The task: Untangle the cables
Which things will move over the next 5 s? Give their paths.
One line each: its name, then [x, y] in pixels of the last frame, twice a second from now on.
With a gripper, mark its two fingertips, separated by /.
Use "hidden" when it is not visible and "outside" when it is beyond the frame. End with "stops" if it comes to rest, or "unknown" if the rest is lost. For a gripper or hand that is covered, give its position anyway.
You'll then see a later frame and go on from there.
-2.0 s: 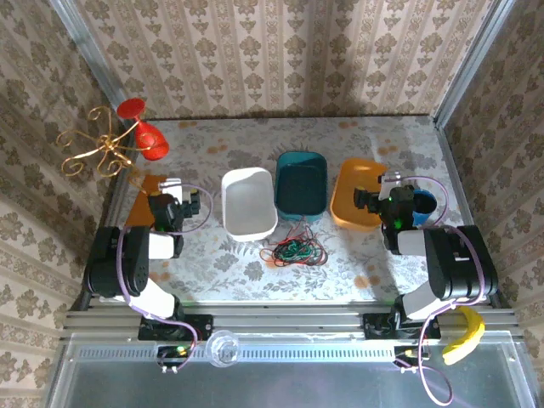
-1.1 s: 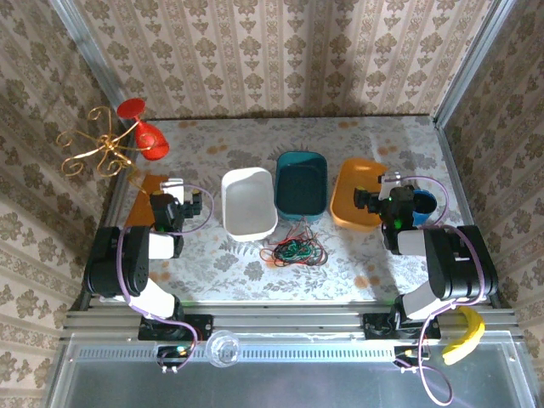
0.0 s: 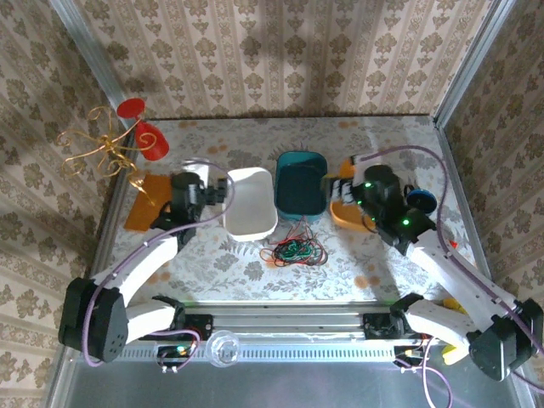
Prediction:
red cable: [297, 241] [297, 241] [297, 241] [300, 237] [308, 224] [318, 212] [339, 191] [361, 172] [365, 176] [357, 195] [358, 196]
robot's left gripper: [186, 175]/[218, 177] [234, 201]/[262, 205] [244, 211]/[272, 222] [276, 217]/[298, 238] [289, 227]/[304, 246] [297, 227]/[311, 243] [295, 225]/[309, 240] [296, 222]/[311, 240] [295, 207]/[316, 227] [288, 197]/[312, 215] [280, 197]/[306, 214]
robot's right gripper: [330, 176]/[359, 172] [282, 238]/[302, 224] [298, 227]/[298, 227] [300, 213]/[301, 213] [312, 203]/[312, 203] [328, 190]/[328, 190] [364, 169]/[365, 169] [392, 145]/[393, 145] [373, 175]/[373, 175] [355, 195]/[366, 199] [365, 180]/[380, 185]

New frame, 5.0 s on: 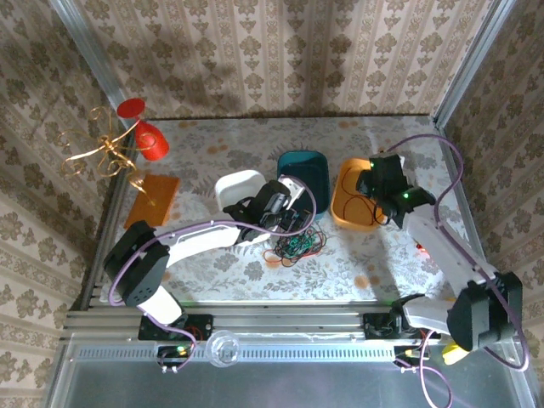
red cable: [294, 250] [294, 250] [293, 251] [293, 251] [293, 251] [293, 251] [294, 250] [304, 241] [316, 228] [329, 213] [342, 198]
red cable: [300, 242] [300, 242] [298, 241] [298, 241] [298, 240] [298, 240] [298, 240] [302, 237] [305, 234] [307, 230] [310, 227]
black cable: [298, 246] [298, 246] [296, 245] [296, 244] [295, 242] [295, 242] [295, 242] [299, 239] [301, 236] [303, 234] [304, 232]
black cable: [295, 247] [295, 247] [293, 247] [293, 246] [293, 244] [292, 244] [293, 244] [296, 240] [298, 237] [300, 236] [301, 234]
green cable: [296, 244] [296, 244] [292, 241] [292, 240] [292, 238] [292, 238] [293, 238] [295, 234] stops
robot's left gripper: [280, 197]/[306, 214] [272, 197]/[299, 211] [272, 209]/[296, 227] [278, 217]/[298, 234] [279, 220]/[297, 236] [281, 221]/[298, 236] [280, 221]/[297, 237] [283, 220]/[298, 235] [289, 223]/[298, 232] [294, 222]/[294, 222] [289, 229]/[290, 229]
robot's right gripper: [365, 180]/[380, 185] [299, 240]/[310, 233] [305, 257]/[314, 251] [305, 253]/[315, 249] [308, 247]/[309, 246] [306, 246]/[313, 244] [306, 242]/[307, 242] [314, 224]/[315, 223] [317, 208]/[317, 208] [330, 201]/[330, 201] [368, 181]/[369, 181]

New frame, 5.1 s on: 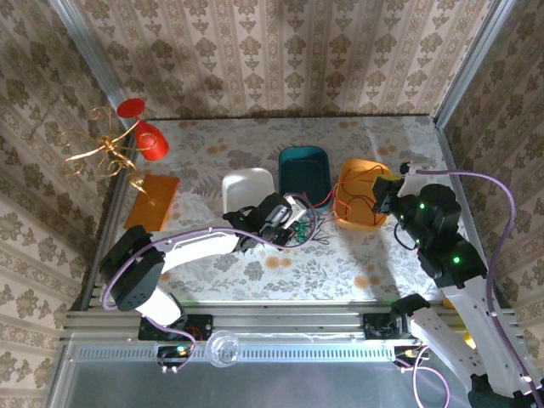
red cable: [344, 196] [392, 174] [397, 157] [373, 178] [360, 199] [358, 202] stops
red cable: [310, 226] [315, 231] [314, 233] [314, 234] [314, 234] [314, 234] [314, 234] [314, 234] [314, 234] [315, 234] [330, 223]
robot's right gripper: [378, 176]/[379, 176] [421, 156]/[421, 156] [432, 116]/[433, 116] [377, 156]/[378, 156] [367, 201]/[368, 201] [362, 202]/[366, 203] [362, 188]/[376, 191] [327, 232]/[337, 230] [331, 241]/[341, 240] [335, 237]/[336, 237] [336, 219]/[337, 219]

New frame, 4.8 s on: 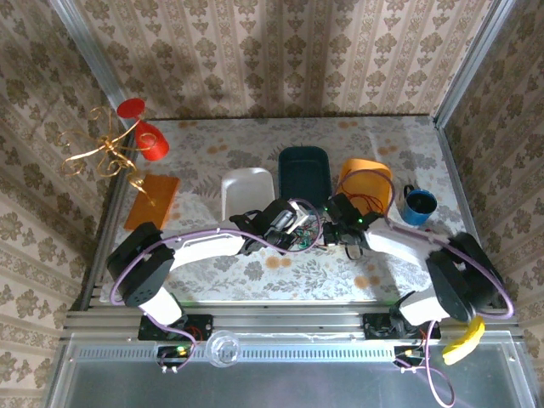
red cable: [316, 234] [351, 208] [385, 182] [412, 163] [397, 172] [363, 192] [361, 197] [360, 201] stops
black cable: [306, 235] [308, 235] [311, 236] [313, 236] [313, 237] [313, 237] [313, 237] [313, 237] [314, 237] [319, 234] [330, 230]
black cable: [303, 236] [305, 237] [307, 238] [309, 239] [309, 240] [309, 240] [309, 240] [309, 240] [309, 240] [311, 239] [314, 238]
robot's right gripper: [332, 234]/[333, 234] [364, 202]/[365, 202] [416, 172]/[416, 173] [447, 166]/[447, 167] [425, 167]/[425, 168] [380, 200]/[380, 200] [382, 205]/[387, 208] [364, 190]/[377, 196] [312, 236]/[324, 233] [317, 242]/[318, 242] [354, 205]/[354, 205]

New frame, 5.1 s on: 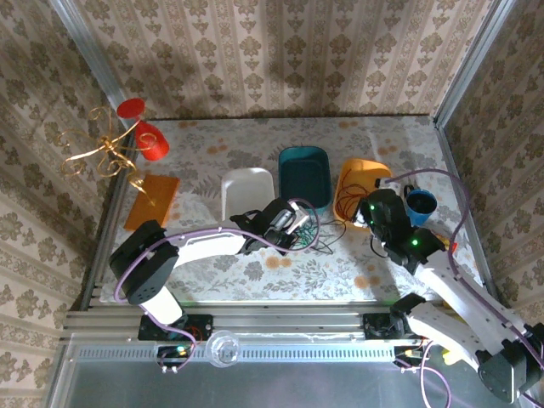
black cable: [335, 228] [383, 195] [369, 177] [319, 177] [306, 180] stops
robot's left gripper: [293, 236]/[293, 237] [290, 238]/[290, 238] [290, 238]/[290, 238] [288, 238]/[288, 238] [288, 238]/[288, 239] [285, 236]/[286, 236] [286, 237]/[286, 237] [285, 238]/[285, 239] [281, 241]/[281, 242] [283, 240]/[283, 240] [285, 238]/[285, 238]
robot's right gripper: [363, 202]/[364, 202] [416, 194]/[416, 194] [358, 148]/[359, 148] [307, 177]/[312, 179] [316, 179]/[329, 181] [315, 251]/[329, 248] [310, 248]/[323, 242] [309, 245]/[322, 238] [306, 254]/[318, 247] [308, 253]/[321, 246] [313, 246]/[326, 243]

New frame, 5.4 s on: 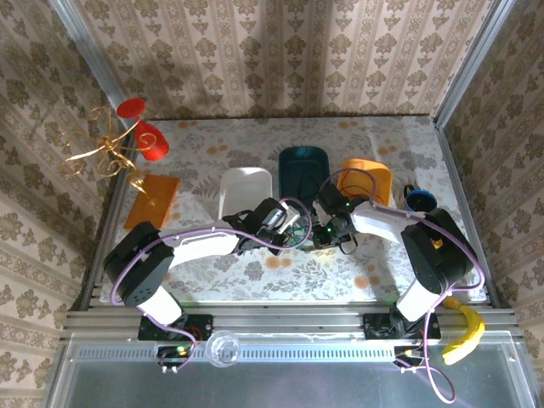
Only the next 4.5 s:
black cable: [316, 237] [316, 236] [316, 235] [315, 235] [315, 233] [320, 219] [352, 181] [358, 157] [320, 159] [305, 178]
robot's right gripper: [318, 246]/[321, 245] [324, 231]/[324, 230] [319, 236]/[327, 234] [319, 232]/[328, 231] [322, 226]/[328, 226] [328, 206]/[328, 206] [370, 166]/[370, 166] [378, 137]/[378, 137] [332, 135]/[332, 135] [307, 179]/[309, 179]

